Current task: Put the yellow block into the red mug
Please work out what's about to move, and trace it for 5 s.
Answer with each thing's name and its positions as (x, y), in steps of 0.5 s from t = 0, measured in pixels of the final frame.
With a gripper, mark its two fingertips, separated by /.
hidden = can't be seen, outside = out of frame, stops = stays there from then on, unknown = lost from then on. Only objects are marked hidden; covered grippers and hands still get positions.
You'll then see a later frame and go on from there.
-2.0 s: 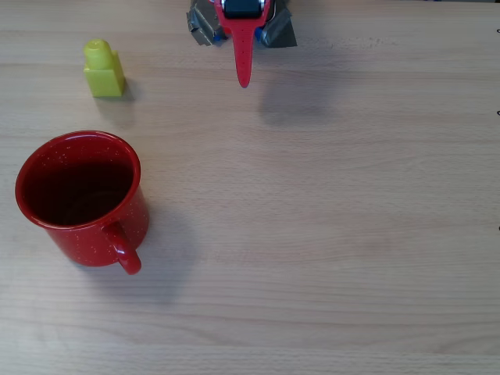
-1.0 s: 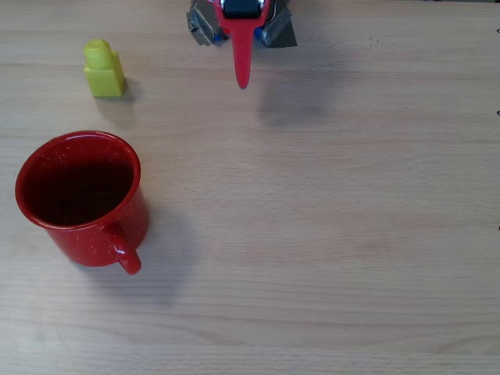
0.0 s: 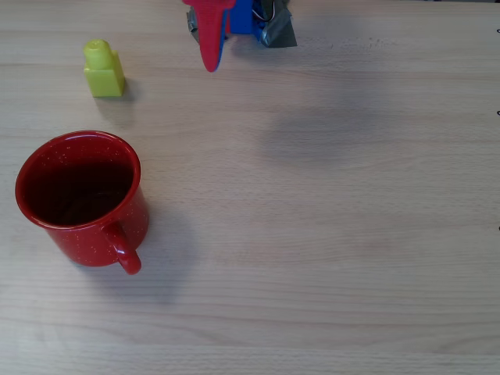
yellow block: (104, 70) (104, 70) (104, 70) (104, 70) (104, 70) (104, 70) (104, 70) (104, 70) (104, 70) (109, 63) (101, 51)
red and blue gripper: (210, 70)/(213, 70) (148, 52)/(153, 51) (90, 8)/(96, 6) outside (87, 11)/(90, 7) (84, 43)/(90, 33) (86, 75)/(105, 31) (92, 86)/(108, 42) (97, 96)/(110, 53) (104, 84)/(112, 52) (92, 71)/(106, 39)

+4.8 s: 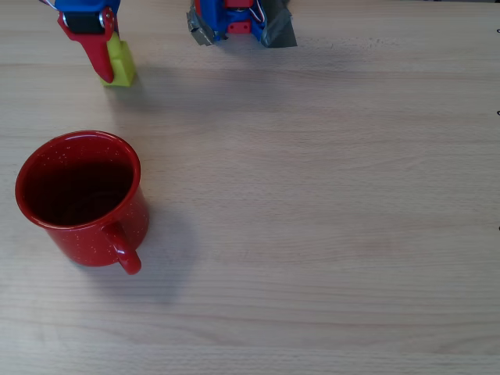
yellow block: (114, 60) (80, 37) (58, 19) (70, 36) (78, 87) (82, 132) (77, 152) (98, 206) (96, 212) stops
red and blue gripper: (109, 80)/(116, 49) (66, 56)/(91, 24) (36, 35)/(76, 4) (49, 58)/(90, 23) (58, 112)/(96, 75) (63, 156)/(98, 120) (57, 175)/(92, 140) (19, 202)/(86, 152) (70, 168)/(83, 157) (84, 130)/(91, 129) (162, 63)/(167, 64)

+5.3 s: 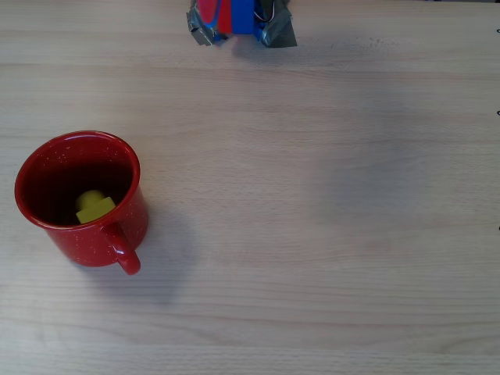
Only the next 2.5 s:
red and blue gripper: (208, 23)/(212, 25) (231, 49)/(233, 51) (240, 67)/(241, 68) (240, 80)/(241, 80) (237, 85)/(239, 85) (235, 85)/(237, 85)

